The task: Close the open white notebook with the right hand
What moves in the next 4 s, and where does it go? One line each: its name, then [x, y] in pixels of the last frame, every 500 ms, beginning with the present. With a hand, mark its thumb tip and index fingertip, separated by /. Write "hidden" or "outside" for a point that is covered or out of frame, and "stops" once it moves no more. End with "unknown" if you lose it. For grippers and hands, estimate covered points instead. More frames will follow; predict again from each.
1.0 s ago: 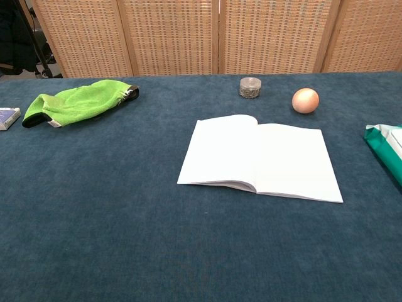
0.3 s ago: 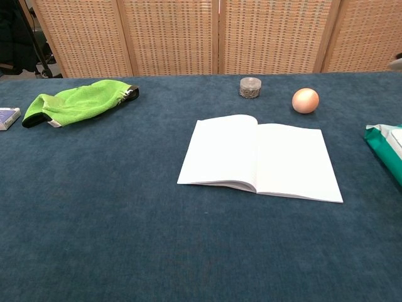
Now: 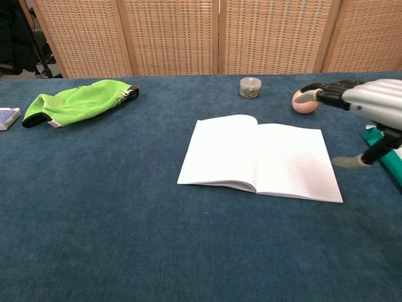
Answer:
white notebook: [259, 158] [259, 158] [259, 158] [259, 158] [260, 157] [264, 152] [266, 146] [289, 133] [314, 128]
right robot hand: [334, 161]/[296, 99] [242, 188]/[207, 134] [223, 196]/[188, 140] [219, 193]/[186, 139] [222, 191]/[191, 140] [228, 179]/[200, 135] [230, 166]/[209, 134] [261, 137]/[245, 109] [311, 132]/[303, 110]

